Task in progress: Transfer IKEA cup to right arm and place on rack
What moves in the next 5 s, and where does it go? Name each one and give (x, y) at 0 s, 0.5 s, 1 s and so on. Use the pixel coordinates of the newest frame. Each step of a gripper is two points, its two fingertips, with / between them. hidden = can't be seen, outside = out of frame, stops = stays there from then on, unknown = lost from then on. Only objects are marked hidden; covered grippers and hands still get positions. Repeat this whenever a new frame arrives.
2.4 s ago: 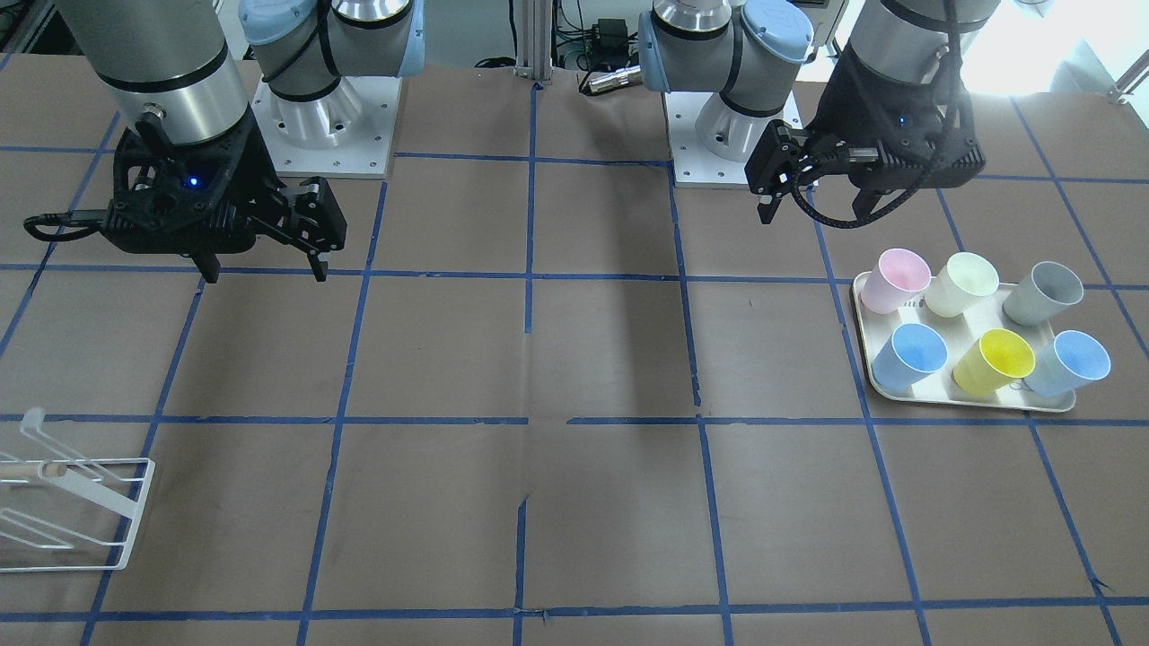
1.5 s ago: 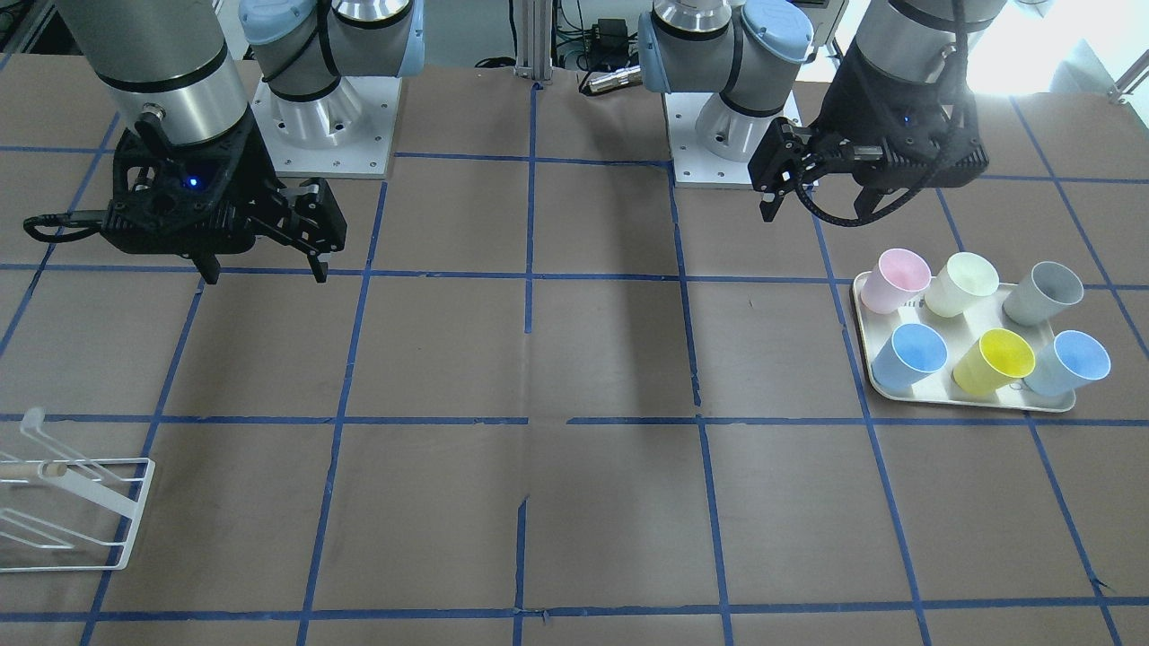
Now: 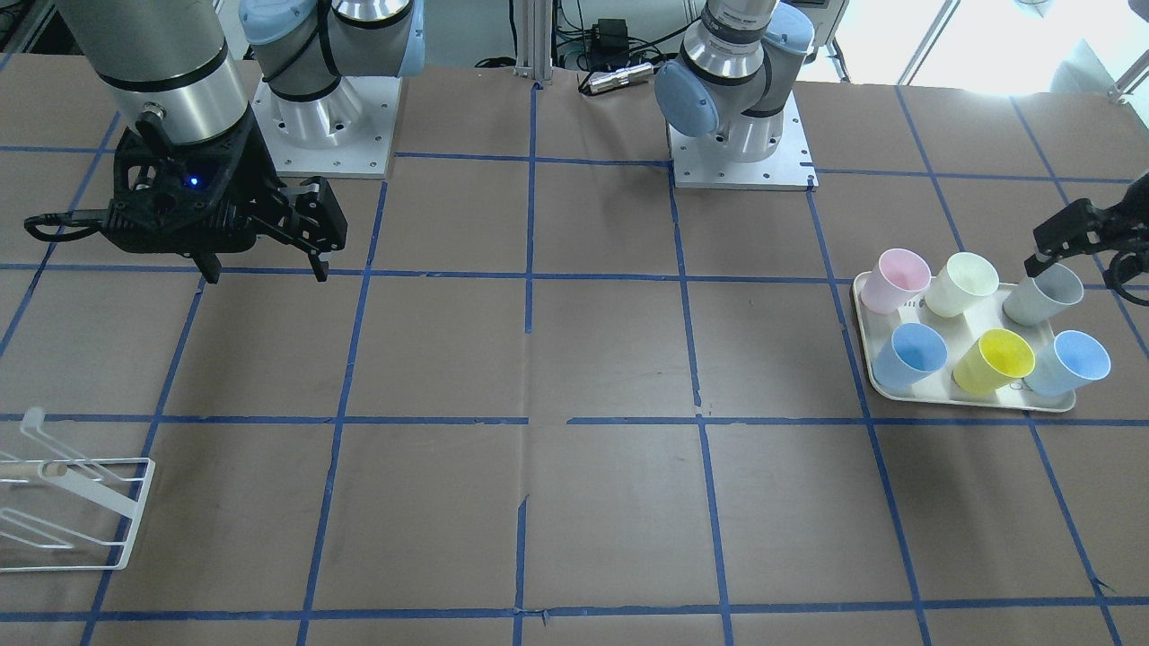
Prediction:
light blue cup: (1070, 362) (1070, 362) (1070, 362) (1070, 362) (1070, 362) (1070, 362) (1077, 359) (1085, 354) (1089, 328) (1075, 304) (927, 299)
robot's left gripper: (1102, 278)/(1029, 269) (1121, 338)/(1053, 324) (1135, 349)/(1069, 336) outside/(1095, 349) (1145, 367)/(1085, 358) (1124, 367)/(1078, 359) (1096, 360)/(1085, 357) (1115, 356)/(1113, 355) outside (1118, 311)/(1116, 310) (956, 308)/(955, 307)
robot's right gripper: (318, 275)/(220, 277) (319, 275)/(221, 276) (319, 275)/(221, 277) (319, 275)/(221, 277) (319, 275)/(221, 277) (319, 275)/(220, 277) (318, 275)/(219, 277) (319, 275)/(220, 277) (319, 275)/(221, 277) (316, 266)/(217, 268) (315, 247)/(216, 250)

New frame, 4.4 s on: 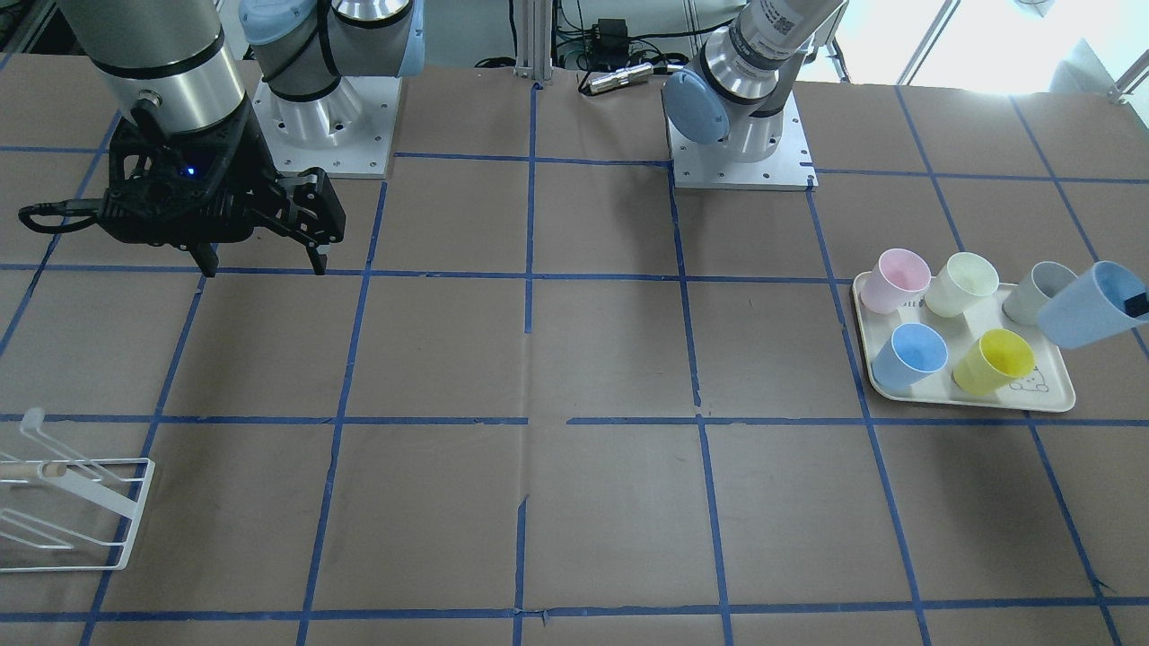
light blue cup: (1093, 305) (946, 300) (790, 288) (656, 269) (597, 230) (539, 190) (486, 155) (467, 142) stops
robot's left gripper: (1133, 312)/(1131, 311) (979, 308)/(977, 307) (798, 293)/(798, 292) (651, 283)/(651, 282) (539, 233)/(540, 232) (509, 199)/(509, 198) (496, 179)/(497, 178) (479, 167)/(479, 166) stops
robot's right gripper: (316, 269)/(217, 271) (313, 249)/(213, 251) (308, 244)/(212, 252) (285, 236)/(209, 249) (328, 172)/(267, 185) (380, 126)/(346, 150) (314, 134)/(309, 168) (356, 153)/(360, 174) (383, 161)/(386, 175) (420, 139)/(415, 165) (435, 133)/(427, 161)

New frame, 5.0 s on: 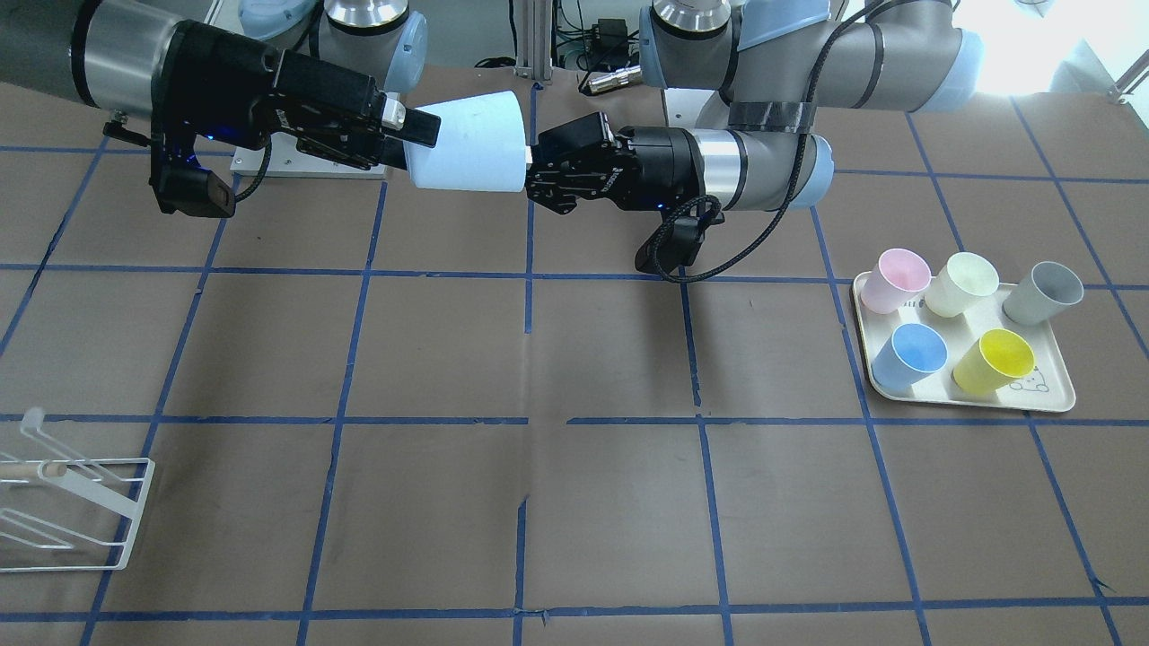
light blue cup: (465, 144) (460, 146) (456, 149) (438, 161) (373, 206) (303, 253) (213, 296) (105, 332) (48, 362) (40, 386) (31, 410)
robot's left gripper: (477, 167)/(478, 166) (477, 172)/(478, 171) (478, 184)/(484, 161) (548, 231)/(570, 185) (629, 280)/(638, 248) (661, 319)/(642, 303) (735, 333)/(689, 329) (802, 315)/(736, 316) (833, 266)/(752, 270) (851, 237)/(767, 246) (864, 230)/(775, 233)
robot's right gripper: (435, 133)/(427, 161) (442, 136)/(435, 158) (434, 136)/(425, 158) (420, 138)/(410, 162) (362, 181)/(343, 196) (296, 247)/(262, 250) (226, 290)/(178, 287) (127, 327)/(61, 325) (26, 351)/outside (12, 380)/outside (11, 406)/outside

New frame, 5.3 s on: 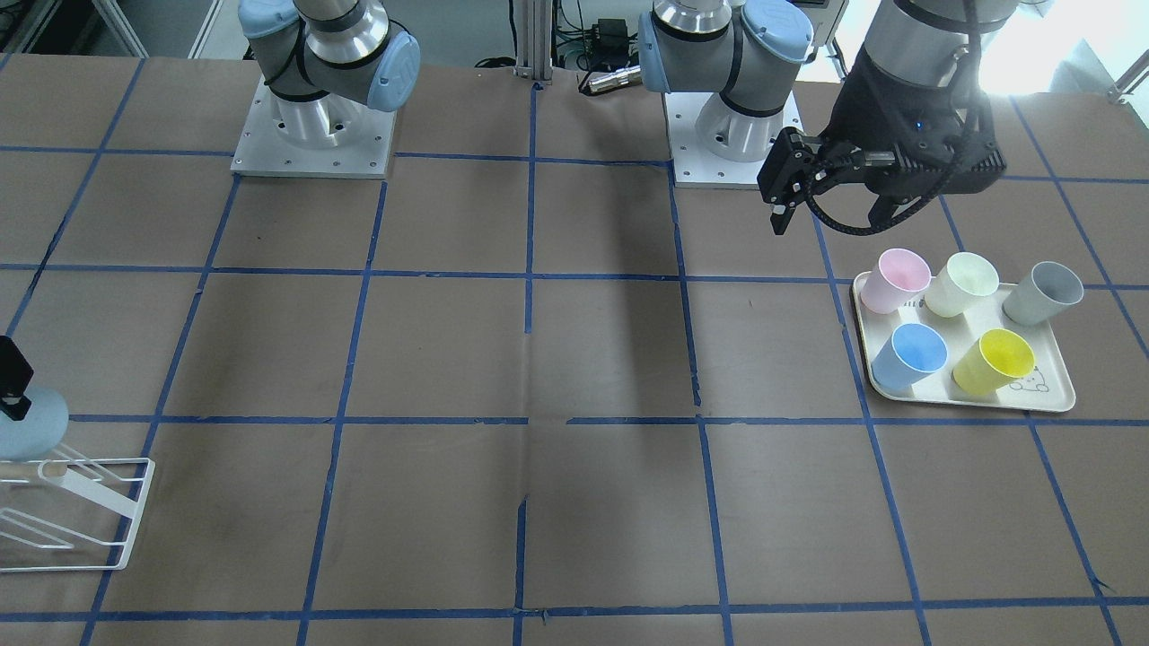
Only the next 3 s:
light blue cup: (27, 424) (44, 425) (61, 427) stops
robot's right gripper: (17, 413)/outside (34, 420)/outside (33, 395)/outside (144, 288)/(35, 298) (305, 179)/(203, 187) (333, 172)/(237, 179) (337, 187)/(243, 194)

